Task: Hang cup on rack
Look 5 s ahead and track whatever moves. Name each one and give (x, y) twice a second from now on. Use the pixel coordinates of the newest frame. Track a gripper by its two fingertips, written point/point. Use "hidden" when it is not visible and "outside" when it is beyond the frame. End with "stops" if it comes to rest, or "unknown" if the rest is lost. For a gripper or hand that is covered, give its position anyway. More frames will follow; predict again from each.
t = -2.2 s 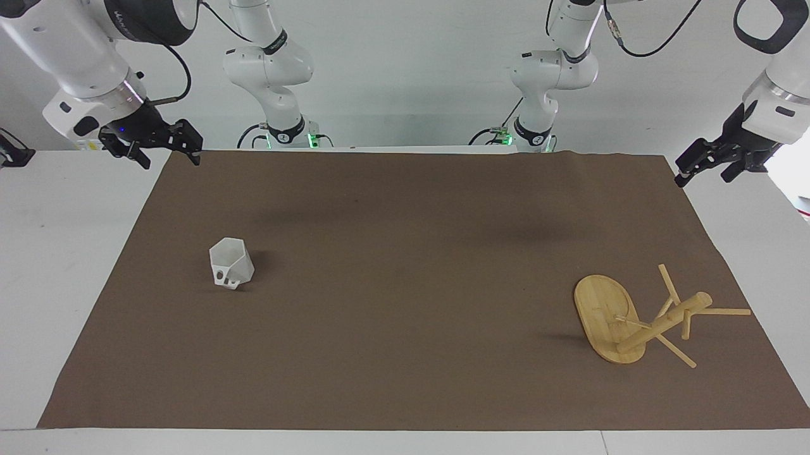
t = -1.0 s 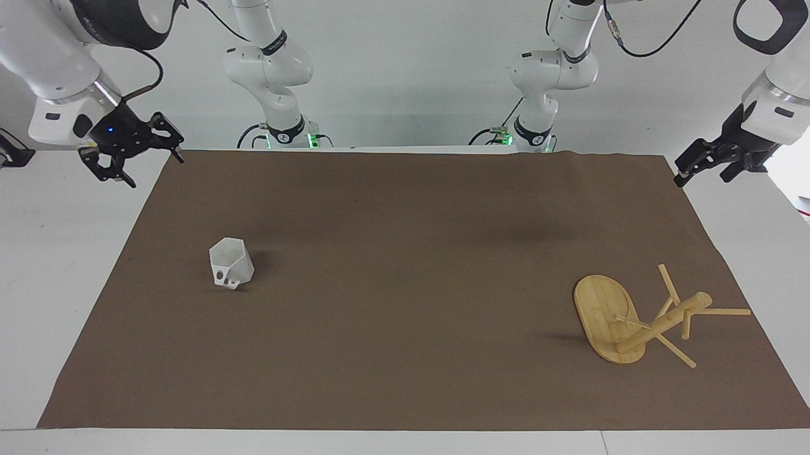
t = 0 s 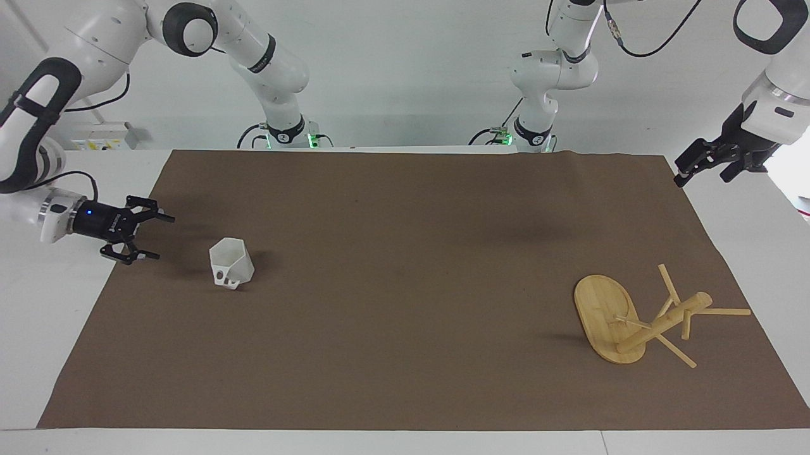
white hexagonal cup: (232, 263) (232, 263) (232, 263) (232, 263) (233, 263) (233, 263) (236, 262) (247, 264) (305, 274) (418, 266) (490, 230)
robot's left gripper: (682, 183)/(725, 177) (682, 183)/(725, 177) (682, 183)/(725, 177) (682, 183)/(725, 177) (682, 183)/(725, 177) (682, 183)/(725, 177) (682, 183)/(725, 177) (682, 182)/(725, 177) (679, 182)/(721, 177) (628, 190)/(672, 187) (576, 215)/(620, 212)
robot's right gripper: (160, 256)/(174, 222) (197, 271)/(206, 240) (216, 275)/(225, 245) (226, 277)/(235, 247) (227, 277)/(237, 247) (231, 282)/(241, 252) (241, 281)/(251, 250) (254, 278)/(261, 254) (316, 297)/(323, 269) (438, 292)/(445, 262) (499, 251)/(500, 224)

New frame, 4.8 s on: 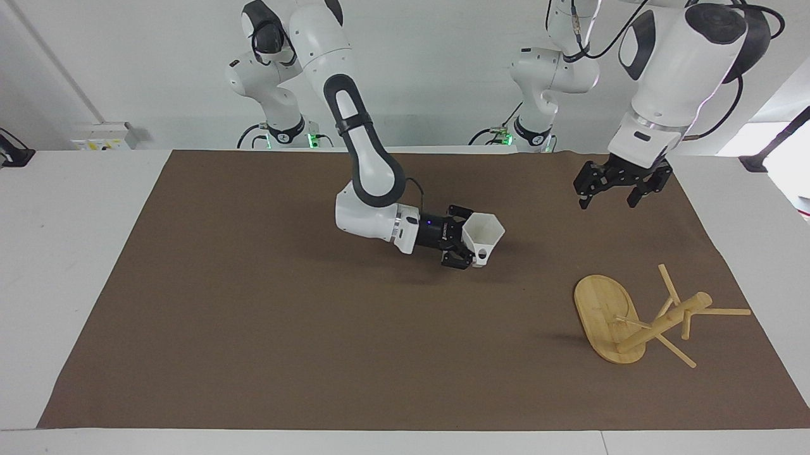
white hexagonal cup: (482, 236) (499, 225) (499, 227) (498, 227) (498, 227) (496, 231) (501, 241) (521, 258) (554, 274) (572, 291) (582, 305)
robot's left gripper: (587, 206)/(631, 204) (558, 224)/(601, 221) (519, 220)/(559, 219) (510, 220)/(545, 220) (512, 229)/(529, 229) (513, 228)/(519, 228) (516, 231)/(520, 230) (533, 244)/(537, 244) (563, 259)/(566, 259) (585, 273)/(588, 272) (594, 288)/(596, 287)
robot's right gripper: (490, 258)/(491, 230) (512, 240)/(512, 215) (506, 247)/(508, 222) (506, 247)/(508, 222) (505, 248)/(508, 223) (505, 249)/(507, 223) (492, 259)/(499, 228) (417, 291)/(423, 257) (320, 290)/(325, 256) (241, 257)/(248, 221) (196, 211)/(217, 175)

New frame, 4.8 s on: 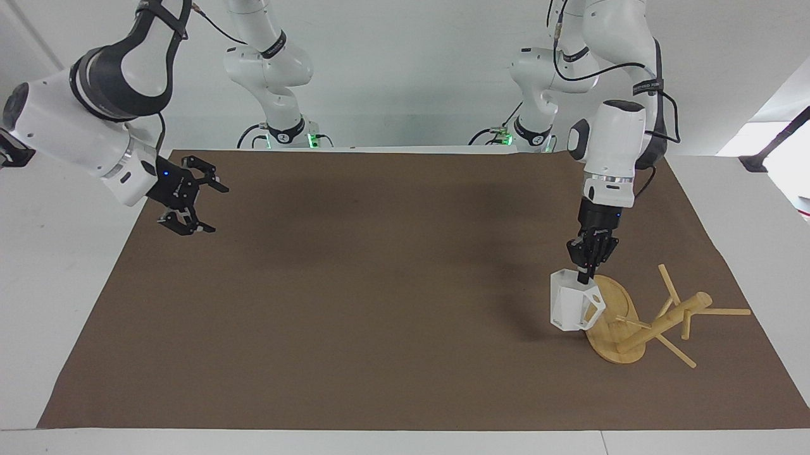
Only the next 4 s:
white hexagonal cup: (575, 301) (590, 310) (599, 314) (608, 316) (614, 318) (619, 327) stops
robot's left gripper: (585, 283)/(588, 282) (600, 293)/(603, 292) (609, 298)/(612, 297) (616, 298)/(619, 297) (623, 298)/(626, 297) (624, 299)/(629, 297) (617, 287)/(626, 283) (609, 218)/(638, 206) (637, 170)/(677, 163)
robot's right gripper: (214, 230)/(226, 193) (176, 195)/(209, 166) (159, 179)/(203, 168) (152, 169)/(194, 172) stops

